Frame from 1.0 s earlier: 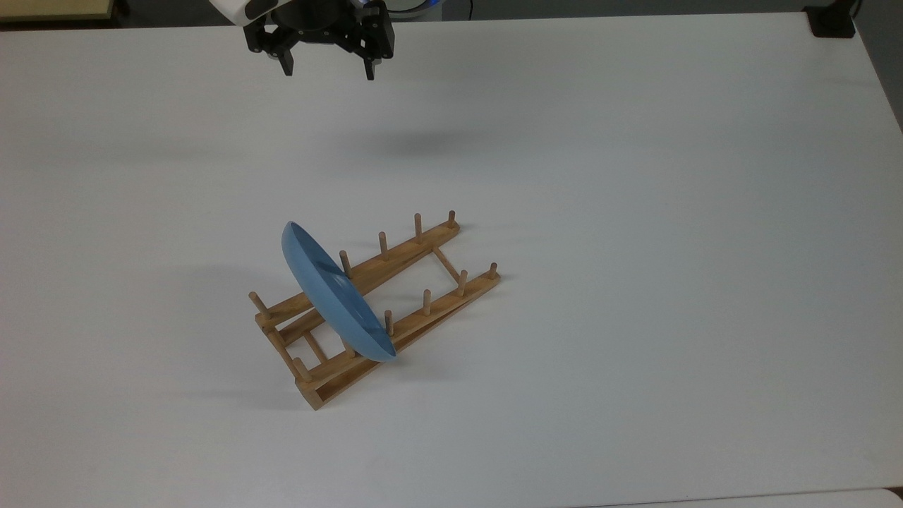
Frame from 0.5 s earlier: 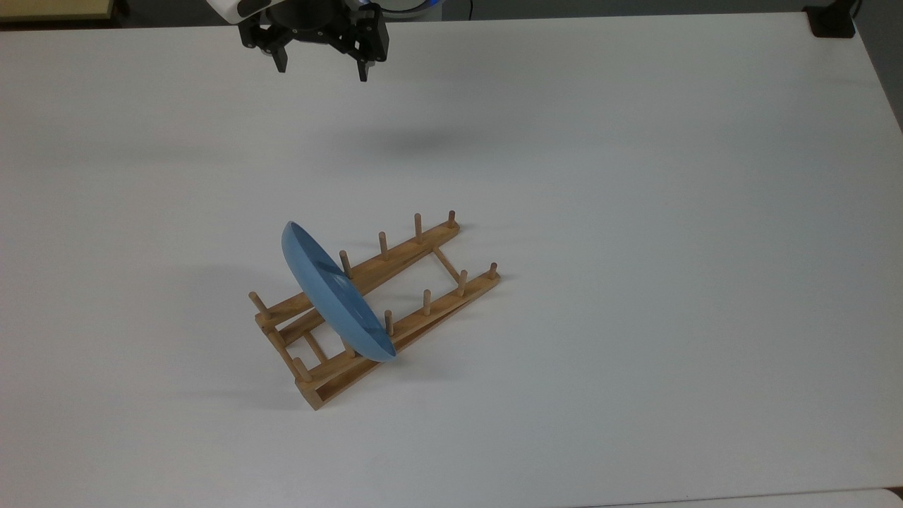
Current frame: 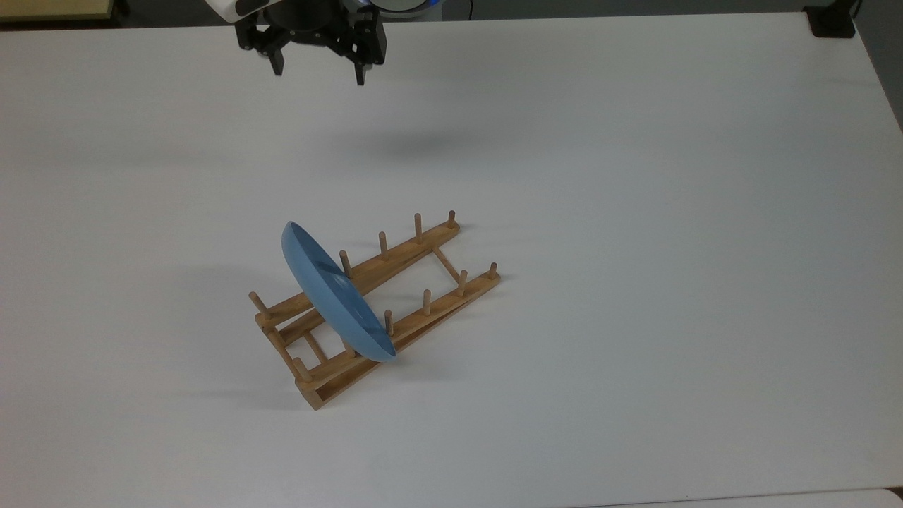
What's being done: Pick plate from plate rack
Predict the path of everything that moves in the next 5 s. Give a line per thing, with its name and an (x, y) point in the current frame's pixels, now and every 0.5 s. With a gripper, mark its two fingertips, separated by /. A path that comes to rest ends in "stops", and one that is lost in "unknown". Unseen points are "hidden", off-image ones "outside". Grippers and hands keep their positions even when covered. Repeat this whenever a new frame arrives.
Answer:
blue plate: (339, 292) (339, 292) (339, 292) (339, 292) (338, 292) (334, 288) (331, 284) (329, 271) (321, 209) (302, 122) (281, 131)
gripper: (283, 70)/(358, 79) (270, 119)/(348, 130) (283, 200)/(345, 207) (283, 241)/(332, 245) (282, 255)/(306, 257) (276, 256)/(282, 256) (265, 241)/(271, 242) (254, 221)/(261, 223) (237, 164)/(243, 165) (230, 96)/(234, 96) (217, 133)/(222, 132)

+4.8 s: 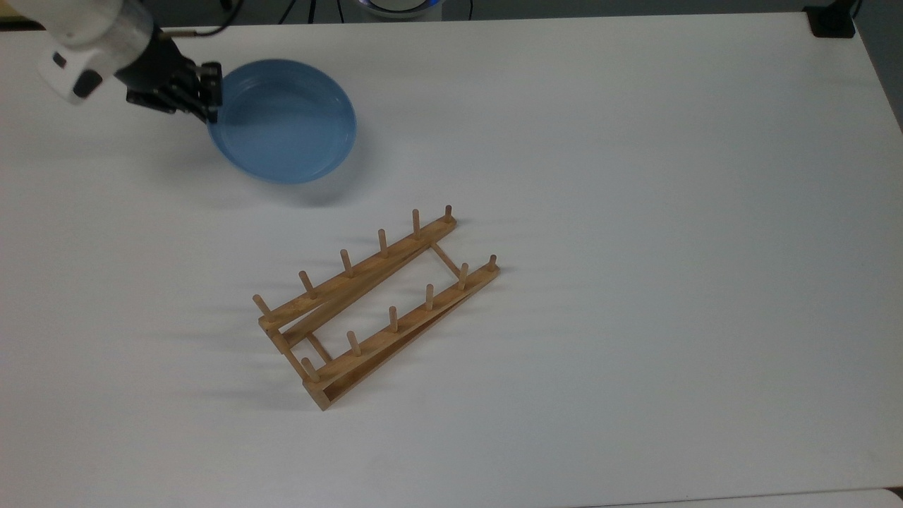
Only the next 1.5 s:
blue plate: (282, 121) (278, 146) (277, 157) (277, 157)
gripper: (213, 117)/(217, 116) (216, 150)/(220, 150) (184, 144)/(213, 142) (169, 119)/(233, 124)

